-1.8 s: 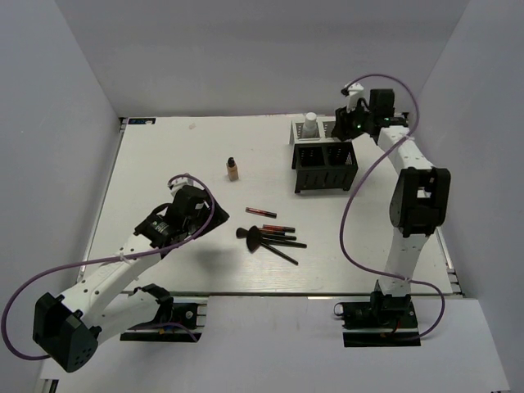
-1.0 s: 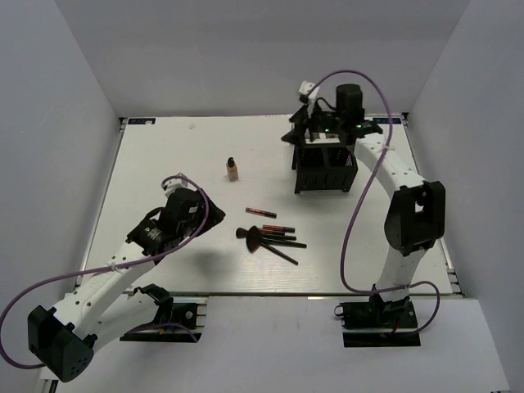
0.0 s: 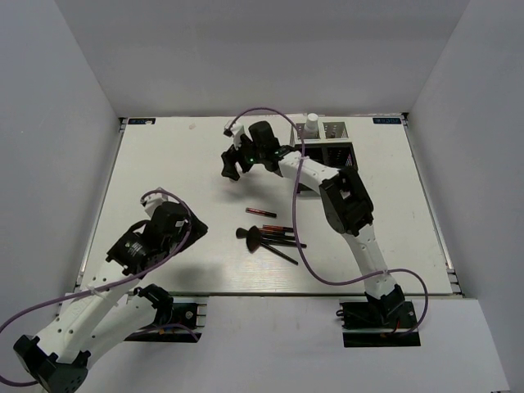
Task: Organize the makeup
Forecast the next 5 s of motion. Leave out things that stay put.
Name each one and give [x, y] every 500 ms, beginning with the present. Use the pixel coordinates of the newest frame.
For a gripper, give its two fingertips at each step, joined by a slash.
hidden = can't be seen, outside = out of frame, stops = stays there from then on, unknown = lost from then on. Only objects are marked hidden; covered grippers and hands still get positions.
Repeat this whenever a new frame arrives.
beige foundation bottle: [232, 170] [232, 170] [249, 144] [303, 116] [343, 122] [337, 126] stops
robot's left gripper: [189, 238]/[206, 226] [188, 237]/[204, 225] [190, 233]/[205, 222] [202, 226]/[217, 216] [208, 223]/[223, 215] [207, 223]/[222, 214] [208, 224]/[223, 215] [208, 224]/[223, 215] [209, 222]/[224, 214] [213, 219]/[228, 212] [235, 217]/[236, 216]
robot's right gripper: [223, 173]/[235, 159] [225, 175]/[234, 167] [234, 169]/[240, 161] [305, 103]/[316, 96] [337, 121]/[347, 118] [332, 121]/[342, 118] [332, 122]/[343, 119] [332, 119]/[347, 115] [335, 118]/[351, 114] [344, 112]/[357, 107] [311, 177]/[311, 170]

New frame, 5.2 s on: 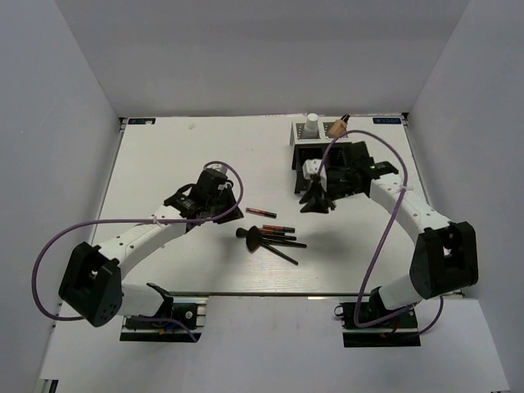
large black fan brush: [273, 242] [273, 242] [273, 242] [271, 241] [267, 234] [264, 198] [302, 137] [304, 135] [305, 140] [304, 151] [304, 151]
red lip gloss tube: [261, 213] [261, 213] [261, 213] [261, 213] [261, 212] [262, 206] [263, 201] [263, 196] [264, 191] [264, 186] [264, 182]
red lip gloss tube: [278, 228] [278, 228] [278, 228] [278, 226] [279, 222] [279, 213] [279, 206] [279, 201] [279, 196] [278, 191] [278, 188]
pinkish-brown lip gloss tube: [270, 232] [270, 232] [270, 232] [269, 229] [269, 225] [269, 218] [269, 211] [269, 206] stops
robot's left gripper: [238, 216]/[242, 215] [221, 234]/[237, 227] [215, 240]/[231, 232] [214, 243]/[230, 234] [212, 243]/[228, 235] [217, 236]/[229, 229] [234, 237]/[245, 228] [238, 238]/[248, 227] [244, 216]/[257, 206] [251, 175]/[263, 170] [256, 171]/[265, 168]
robot's right gripper: [299, 211]/[298, 204] [282, 233]/[281, 229] [275, 242]/[275, 238] [272, 246]/[272, 239] [268, 240]/[268, 239] [254, 197]/[254, 195] [300, 135]/[301, 134] [298, 132]/[300, 130] [302, 140]/[306, 134] [311, 137]/[313, 134] [311, 172]/[311, 171]

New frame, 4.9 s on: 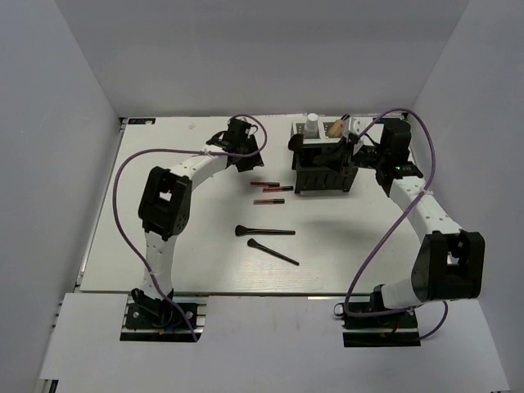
slim black makeup brush: [273, 252] [273, 252] [273, 252] [273, 252] [273, 252] [274, 255] [275, 259] [288, 205] [303, 148] [308, 135] [309, 151]
robot's left gripper: [253, 168]/[263, 165] [260, 174]/[269, 171] [260, 178]/[270, 175] stops
robot's right gripper: [313, 159]/[313, 159] [311, 184]/[312, 182] [311, 194]/[311, 185] [298, 253]/[295, 243] [274, 258]/[273, 245] [268, 261]/[269, 248] [268, 252]/[268, 252] [280, 200]/[280, 199] [306, 133]/[306, 132] [307, 133]/[307, 133] [308, 136]/[313, 130]

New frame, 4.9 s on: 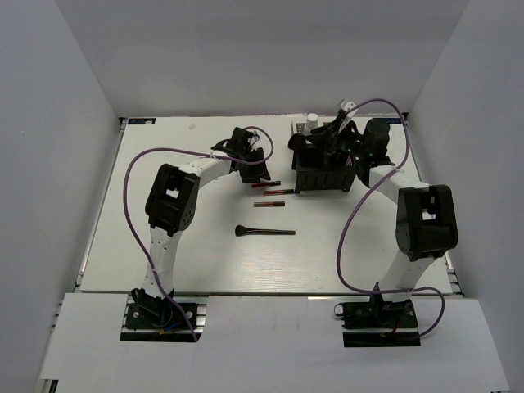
medium black powder brush: [264, 232] [264, 232] [264, 232] [263, 231] [263, 230] [273, 207] [292, 161] [302, 138] [305, 145] [308, 150] [308, 150]
robot's right gripper: [307, 136]/[311, 131] [302, 150]/[302, 150] [281, 237]/[277, 223] [269, 239]/[268, 224] [262, 236]/[262, 225] [269, 239]/[268, 239] [292, 171]/[293, 169] [300, 138]/[301, 136] [304, 141]/[310, 132] [300, 148]/[300, 148] [279, 218]/[278, 209]

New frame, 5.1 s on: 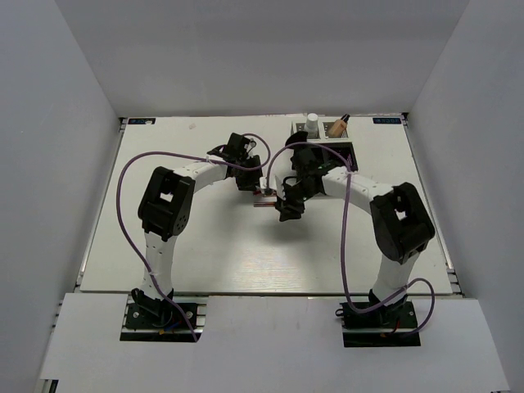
pinkish-brown lip gloss tube: [269, 204] [269, 204] [269, 204] [269, 204] [272, 213] [282, 209] [306, 170] [327, 139] hidden hidden hidden
robot's right gripper: [279, 220]/[278, 211] [274, 217]/[274, 207] [270, 210]/[270, 200] [268, 210]/[268, 200] [267, 208]/[267, 206] [273, 217]/[273, 215] [298, 162]/[299, 160] [326, 138]/[328, 137] [336, 140]/[337, 139] [338, 146]/[342, 142] [339, 146]/[340, 144]

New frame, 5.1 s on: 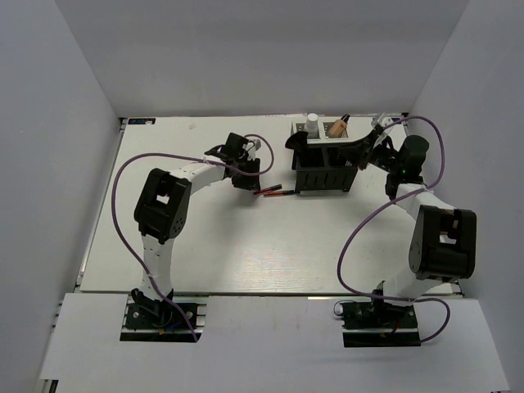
red lip gloss tube: [268, 189] [268, 189] [268, 189] [268, 189] [268, 189] [267, 190] [264, 191] [276, 167] [314, 133] [341, 140] [341, 143]
red lip gloss tube: [279, 193] [279, 193] [279, 193] [279, 193] [279, 193] [280, 196] [280, 201] [280, 205] stops
robot's left gripper: [251, 188]/[259, 189] [261, 179]/[271, 182] [269, 178]/[279, 181] [268, 179]/[278, 183] [269, 182]/[278, 186] [267, 186]/[275, 190] [267, 187]/[269, 188] [267, 177]/[269, 178] [316, 121]/[317, 121] [346, 134]/[348, 135] [346, 138]/[347, 139]
robot's right gripper: [338, 148]/[340, 145] [336, 157]/[338, 155] [337, 158]/[339, 155] [338, 160]/[340, 157] [339, 160]/[342, 156] [340, 160]/[344, 156] [341, 161]/[344, 156] [336, 176]/[339, 167] [336, 203]/[337, 201] [343, 195]/[343, 195] [344, 196]/[344, 196]

